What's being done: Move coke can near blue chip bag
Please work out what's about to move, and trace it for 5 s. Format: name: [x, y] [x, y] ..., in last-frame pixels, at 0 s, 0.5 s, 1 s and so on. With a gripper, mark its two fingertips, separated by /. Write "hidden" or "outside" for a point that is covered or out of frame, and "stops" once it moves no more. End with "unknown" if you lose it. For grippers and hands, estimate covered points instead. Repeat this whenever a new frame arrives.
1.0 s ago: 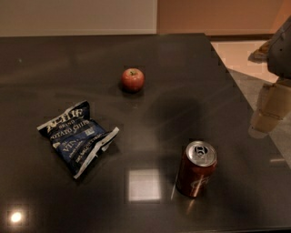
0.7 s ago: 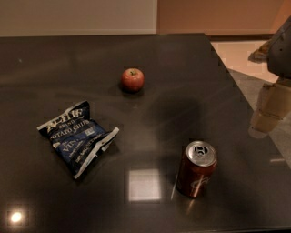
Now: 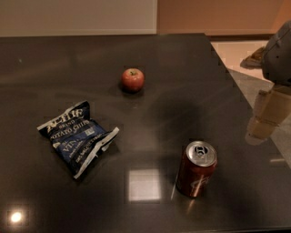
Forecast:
red coke can: [196, 169] [196, 169] [196, 169] [196, 169] [196, 169] [193, 164] [186, 150] [163, 138] [143, 133] [134, 133] [129, 133]
robot gripper: [241, 65]/[252, 141] [223, 83]/[245, 163] [204, 105]/[240, 188] [190, 116]/[233, 204] [185, 132]/[214, 196] [181, 140]/[195, 179] [174, 127]/[184, 162] [153, 117]/[159, 148] [135, 113]/[137, 141] [126, 114]/[127, 140] [122, 114]/[122, 140]

